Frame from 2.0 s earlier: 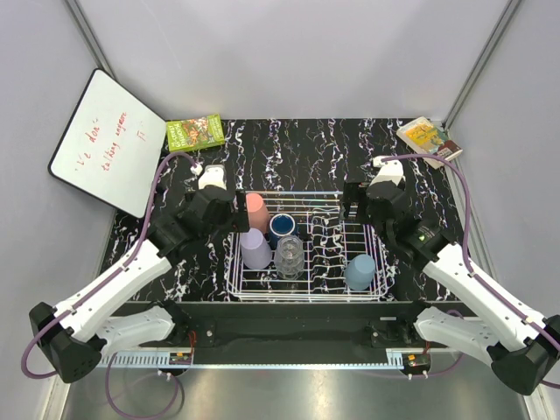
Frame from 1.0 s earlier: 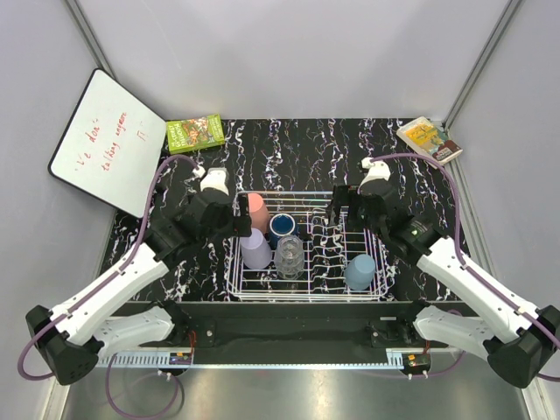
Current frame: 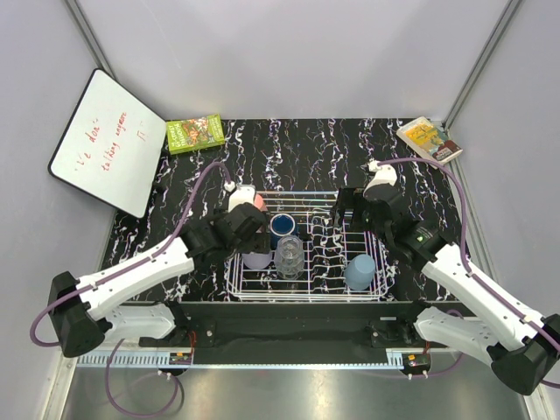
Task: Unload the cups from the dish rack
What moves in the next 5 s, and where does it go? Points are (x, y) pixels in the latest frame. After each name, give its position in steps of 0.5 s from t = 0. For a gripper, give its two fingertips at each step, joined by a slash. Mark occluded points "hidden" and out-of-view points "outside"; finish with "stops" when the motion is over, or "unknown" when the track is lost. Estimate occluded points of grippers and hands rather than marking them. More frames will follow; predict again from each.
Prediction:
lavender cup: (255, 249) (255, 249) (256, 245) (259, 208) (261, 197) (275, 195) (292, 197) (294, 198) (296, 193) (334, 185) hidden
robot's left gripper: (235, 237)/(266, 240) (244, 239)/(261, 241) (242, 236)/(262, 238) (239, 199)/(261, 201) (235, 193)/(256, 195) (247, 191)/(262, 192) (267, 185)/(271, 187) (269, 192)/(271, 195) (272, 195)/(274, 199) (254, 183)/(270, 184) (228, 202)/(252, 195)
robot's right gripper: (333, 210)/(363, 210) (334, 212)/(364, 212) (334, 212)/(364, 213) (334, 212)/(364, 212) (329, 207)/(358, 207) (317, 198)/(338, 195) (313, 199)/(328, 194) (305, 192)/(312, 189) (308, 187)/(308, 187) (338, 178)/(338, 178) (359, 128)/(359, 128)

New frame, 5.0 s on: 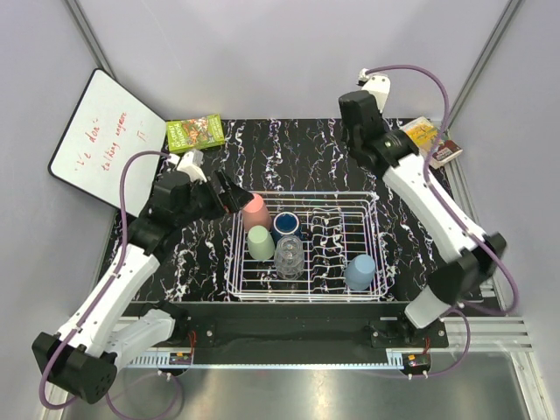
lavender cup: hidden (379, 156) (379, 160) (379, 164) (384, 170) (388, 177) (390, 176) (390, 175) (390, 175) (390, 175) hidden
robot's left gripper: (228, 202)/(252, 195) (222, 212)/(247, 204) (223, 216)/(249, 208) (224, 217)/(250, 209) (224, 217)/(250, 209) (225, 218)/(250, 210) (225, 218)/(250, 210) (222, 216)/(248, 209) (219, 210)/(250, 208) (228, 204)/(259, 205) (227, 200)/(258, 200)
robot's right gripper: (359, 128)/(359, 128) (378, 138)/(378, 138) (373, 152)/(373, 152) (374, 152)/(374, 152) (379, 156)/(379, 156) (383, 165)/(383, 165) (378, 162)/(391, 167) (372, 130)/(400, 142) (350, 171)/(375, 181) (339, 190)/(368, 193) (344, 188)/(377, 188)

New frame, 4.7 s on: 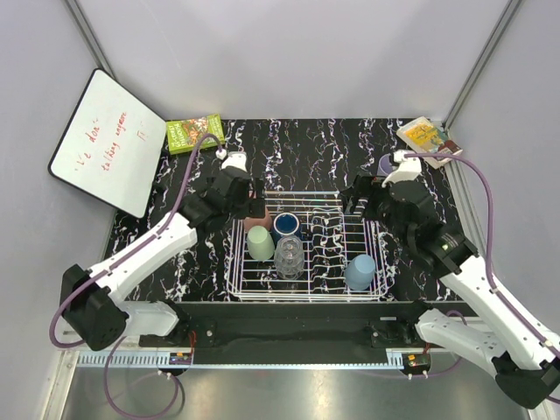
salmon pink cup: (256, 213) (256, 213) (256, 213) (256, 213) (256, 213) (256, 213) (258, 200) (269, 192) (279, 185) (288, 186) (291, 188)
robot's left gripper: (230, 204)/(261, 205) (222, 196)/(254, 196) (217, 195)/(249, 195) (229, 204)/(260, 205) (238, 203)/(268, 205) (243, 205)/(263, 206) (237, 169)/(259, 169) (242, 187)/(260, 188) (258, 180)/(266, 180) (265, 180)/(268, 181) (269, 186)/(270, 186)
robot's right gripper: (342, 192)/(373, 193) (377, 157)/(416, 160) (352, 157)/(387, 156) (331, 179)/(360, 177) (330, 187)/(359, 185) (329, 187)/(358, 186) (332, 186)/(360, 186) (325, 188)/(350, 188) (309, 193)/(324, 190) (294, 191)/(306, 188) (293, 189)/(293, 189)

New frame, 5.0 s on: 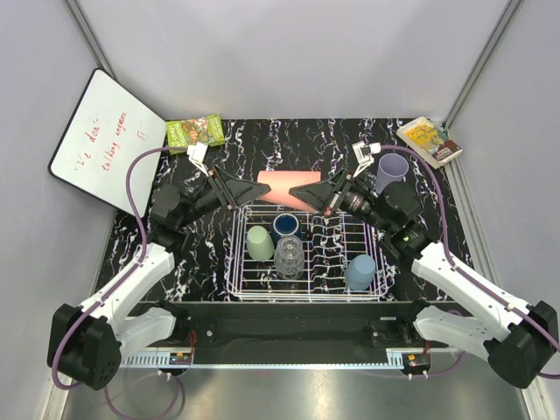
salmon pink cup: (290, 190) (324, 155) (348, 143) (358, 159) (361, 174) (361, 178) (361, 179) (361, 178) hidden hidden hidden
robot's left gripper: (269, 186)/(269, 186) (256, 181)/(270, 178) (227, 199)/(250, 189) (226, 205)/(249, 195) (231, 210)/(254, 200) (233, 212)/(256, 202) (234, 212)/(258, 203) (234, 211)/(262, 207) (237, 227)/(266, 226) (243, 235)/(270, 236) (247, 235)/(266, 235)
robot's right gripper: (292, 189)/(292, 189) (320, 178)/(320, 178) (349, 128)/(350, 128) (350, 152)/(351, 152) (352, 171)/(353, 171) (352, 178)/(352, 178) (345, 171)/(358, 173) (336, 145)/(360, 150) (323, 180)/(346, 182) (323, 185)/(347, 188) (325, 188)/(348, 190)

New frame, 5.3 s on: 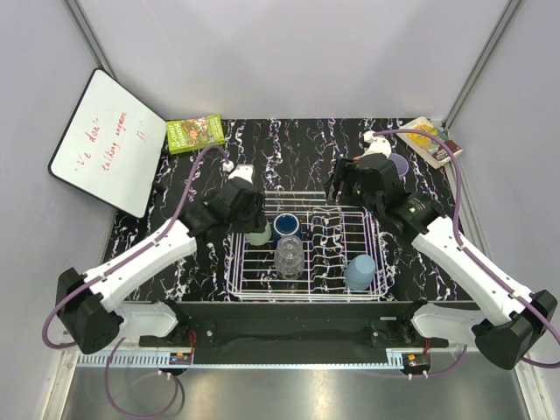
pale green cup: (257, 229) (260, 194) (271, 186) (284, 182) (284, 186) (300, 178) (326, 149) (328, 152) (332, 165) (332, 178) (331, 180)
robot's left gripper: (244, 220)/(264, 221) (239, 187)/(260, 188) (255, 186)/(264, 182) (272, 179)/(270, 178) (273, 185)/(270, 183) (272, 186)/(274, 185) (248, 187)/(261, 184) (236, 203)/(252, 197) (238, 207)/(254, 201) stops
robot's right gripper: (326, 185)/(349, 188) (318, 183)/(339, 185) (304, 185)/(320, 186) (298, 186)/(310, 185) (286, 185)/(288, 185) (299, 189)/(299, 189) (313, 136)/(313, 136) (325, 143)/(325, 143) (323, 163)/(323, 163) (322, 176)/(322, 176) (319, 182)/(322, 183)

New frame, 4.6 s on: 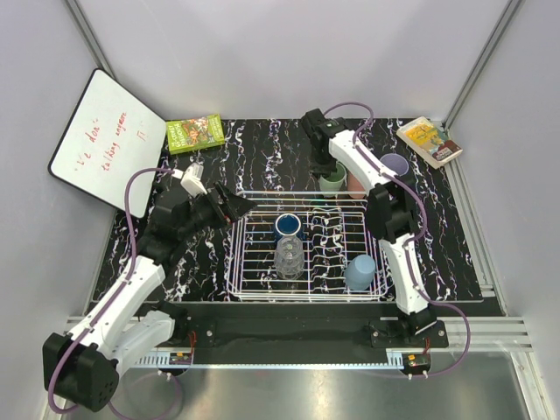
clear glass tumbler: (289, 257) (289, 257) (289, 257) (289, 257) (289, 257) (289, 257) (289, 257) (287, 255) (266, 229) (255, 206) (275, 199)
robot's left gripper: (238, 210)/(255, 203) (239, 212)/(255, 205) (236, 213)/(255, 206) (238, 220)/(263, 216) (256, 218)/(285, 220) (271, 235)/(301, 241) (275, 245)/(305, 251) (277, 248)/(301, 254) (269, 213)/(296, 220) (236, 202)/(254, 202) (270, 196)/(276, 195)
robot's right gripper: (322, 179)/(322, 179) (318, 183)/(322, 183) (318, 166)/(327, 167) (317, 163)/(338, 166) (318, 192)/(337, 192) (323, 203)/(342, 204) (322, 205)/(341, 206) (322, 206)/(341, 207) (322, 206)/(341, 207) (316, 199)/(331, 199) (307, 194)/(318, 193)

